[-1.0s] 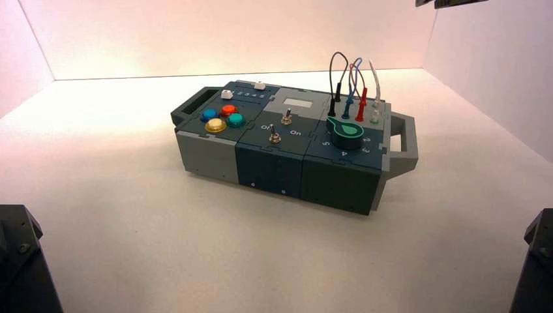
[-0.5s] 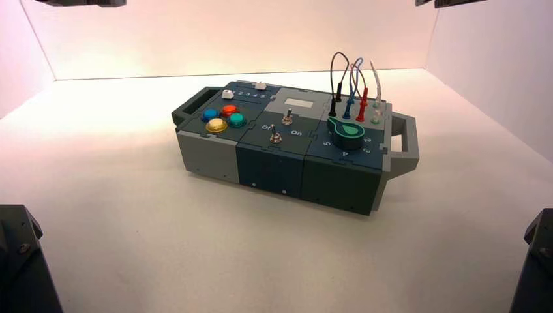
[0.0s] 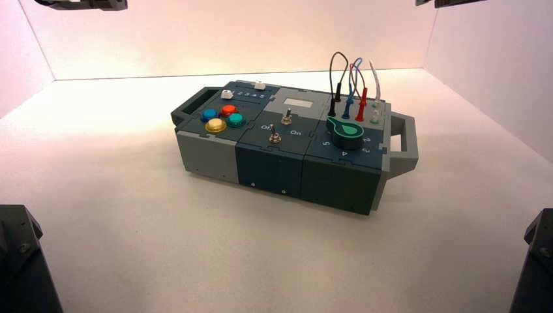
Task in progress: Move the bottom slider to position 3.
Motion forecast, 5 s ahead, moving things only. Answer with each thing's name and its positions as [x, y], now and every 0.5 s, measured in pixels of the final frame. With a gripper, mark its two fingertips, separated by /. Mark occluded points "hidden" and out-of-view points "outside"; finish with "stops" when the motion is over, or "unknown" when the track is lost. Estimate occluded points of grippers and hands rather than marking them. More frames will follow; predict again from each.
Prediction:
white slider knob: [228, 94] [228, 94] [228, 94] [228, 94] [228, 94] [228, 94] [228, 94] [230, 94] [234, 95] [239, 95] [240, 95]
robot's left gripper: [69, 1]/[135, 2] [89, 15]/[131, 15] [152, 44]/[152, 44] [171, 49]/[172, 49] [199, 67]/[199, 67] [208, 76]/[208, 76] [217, 83]/[217, 83] [223, 86]/[223, 86] [226, 90]/[226, 90] [233, 92]/[233, 92] [235, 92]/[235, 92]

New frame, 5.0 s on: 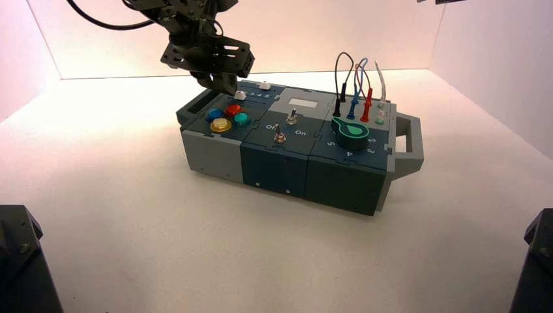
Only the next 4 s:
robot's left gripper: [235, 92]/[235, 92] [239, 93]/[239, 93] [242, 94]/[242, 95] [242, 94]/[243, 94] [239, 94]/[239, 94] [228, 89]/[228, 89] [222, 60]/[222, 60] [201, 33]/[201, 33] [169, 26]/[169, 26]

